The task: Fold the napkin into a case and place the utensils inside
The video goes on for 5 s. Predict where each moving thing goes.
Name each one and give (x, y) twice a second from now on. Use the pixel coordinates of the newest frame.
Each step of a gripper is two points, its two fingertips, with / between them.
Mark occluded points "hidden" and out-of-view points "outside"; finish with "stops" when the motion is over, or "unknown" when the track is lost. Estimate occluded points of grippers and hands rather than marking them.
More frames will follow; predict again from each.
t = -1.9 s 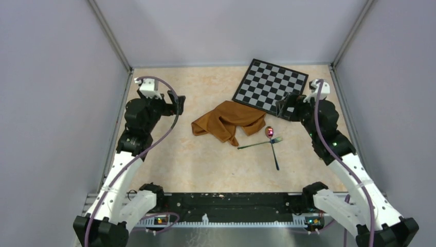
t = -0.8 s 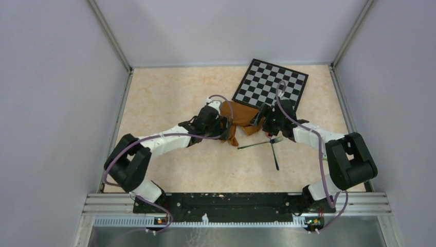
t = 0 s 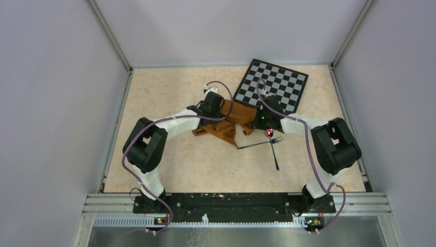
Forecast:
brown cloth napkin: (228, 120) (197, 106) (195, 120) (210, 134) (210, 134) (210, 134) (204, 132) (184, 127) (188, 129) stops
robot's left gripper: (216, 119)/(216, 119) (165, 77)/(165, 77) (152, 88)/(152, 88) (152, 129)/(173, 123) (180, 144)/(198, 137) (169, 126)/(173, 120) (160, 113)/(163, 108) (134, 108)/(147, 98) (161, 144)/(175, 133) (171, 138)/(184, 129) (192, 149)/(204, 142)
robot's right gripper: (252, 126)/(252, 126) (247, 92)/(247, 92) (236, 85)/(236, 85) (226, 108)/(240, 105) (233, 141)/(245, 140) (228, 131)/(230, 131) (226, 129)/(228, 129) (219, 118)/(228, 117) (211, 136)/(221, 134) (225, 137)/(238, 136) (233, 130)/(243, 132)

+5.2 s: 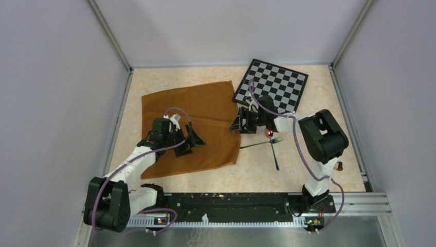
robot's left gripper: (193, 150)/(205, 143) (192, 147)/(204, 140) (189, 139)/(202, 132) (181, 134)/(197, 129) (171, 136)/(184, 126) (164, 151)/(178, 140) (162, 151)/(176, 139) (162, 130)/(176, 120) (168, 124)/(183, 119) stops
robot's right gripper: (229, 130)/(238, 132) (229, 133)/(232, 138) (242, 137)/(252, 139) (238, 148)/(248, 149) (213, 104)/(220, 105) (207, 102)/(213, 102) (202, 103)/(212, 101) (229, 137)/(243, 141) (238, 156)/(247, 160) (238, 157)/(246, 160) (239, 158)/(243, 160)

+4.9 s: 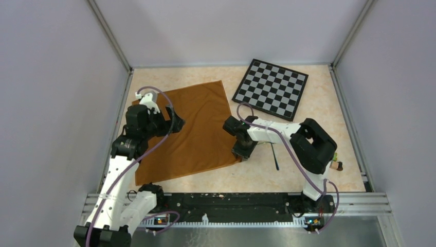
brown cloth napkin: (185, 132) (185, 132) (185, 132) (184, 132) (183, 132) (183, 132) (188, 109) (189, 107) stops
robot's left gripper: (167, 125)/(184, 121) (162, 131)/(179, 124) (144, 170)/(152, 152) (137, 183)/(136, 167) (141, 163)/(145, 149) (157, 133)/(162, 123) (163, 103)/(168, 92) (142, 132)/(151, 121) (140, 151)/(145, 145) (136, 150)/(143, 142) (136, 145)/(139, 143)
robot's right gripper: (238, 157)/(243, 160) (240, 157)/(240, 157) (241, 155)/(241, 155) (238, 153)/(238, 153) (237, 152)/(237, 152) (237, 150)/(237, 150) (237, 135)/(237, 135) (234, 129)/(234, 129) stops

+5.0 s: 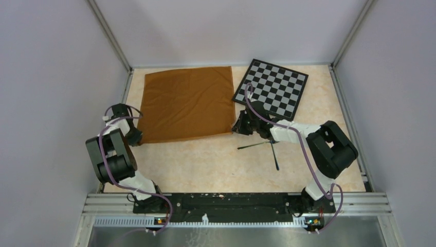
brown cloth napkin: (188, 105) (185, 110) (171, 130) (175, 135) (186, 136) (191, 119) (192, 119) (192, 125) (192, 129) (191, 130) (191, 133)
robot's left gripper: (137, 145)/(138, 143) (137, 142)/(137, 142) (97, 126)/(97, 126) (60, 119)/(60, 119) (130, 84)/(130, 84) (146, 86)/(146, 86) (149, 100)/(149, 100) (152, 134)/(152, 134) (141, 137)/(141, 137) (143, 143)/(143, 143) (140, 146)/(140, 146)
robot's right gripper: (233, 129)/(233, 130) (230, 131)/(230, 131) (228, 127)/(228, 127) (239, 107)/(239, 107) (234, 81)/(234, 81) (227, 74)/(227, 74) (229, 90)/(229, 90) (236, 118)/(237, 118) (236, 127)/(236, 127) (237, 135)/(238, 135) (238, 134)/(238, 134)

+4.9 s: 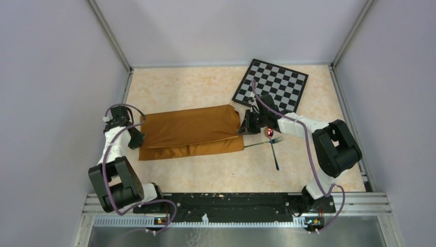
brown cloth napkin: (191, 132) (189, 136) (189, 137) (189, 139) (190, 142) (191, 144) (191, 145) (191, 145) (186, 140) (179, 135) (178, 134)
robot's left gripper: (140, 145)/(140, 145) (141, 157)/(141, 157) (143, 159)/(143, 159) (140, 159)/(140, 159) (138, 160)/(138, 160) (140, 163)/(140, 163) (135, 161)/(143, 146) (153, 140)/(160, 127) (148, 136)/(155, 122) (159, 119)/(172, 109) (198, 138)/(211, 133)
robot's right gripper: (238, 133)/(238, 133) (237, 138)/(237, 138) (235, 138)/(235, 138) (236, 136)/(236, 137) (237, 136)/(237, 136) (237, 137)/(237, 137) (236, 143)/(246, 143) (218, 122)/(229, 121) (207, 118)/(218, 116) (208, 113)/(219, 112) (222, 113)/(231, 116)

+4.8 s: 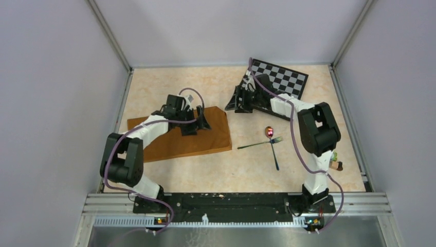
robot's left gripper: (197, 133)/(210, 128) (198, 140)/(210, 135) (197, 140)/(210, 135) (197, 141)/(210, 135) (197, 141)/(210, 135) (197, 141)/(210, 135) (195, 143)/(209, 138) (194, 144)/(208, 139) stops
robot's right gripper: (225, 110)/(234, 112) (217, 112)/(224, 116) (214, 110)/(220, 114) (212, 102)/(217, 107) (218, 101)/(226, 105) (215, 108)/(222, 113) (223, 112)/(232, 114) (226, 142)/(231, 142) (229, 145)/(233, 144) (229, 144)/(230, 144) (229, 143)/(229, 143)

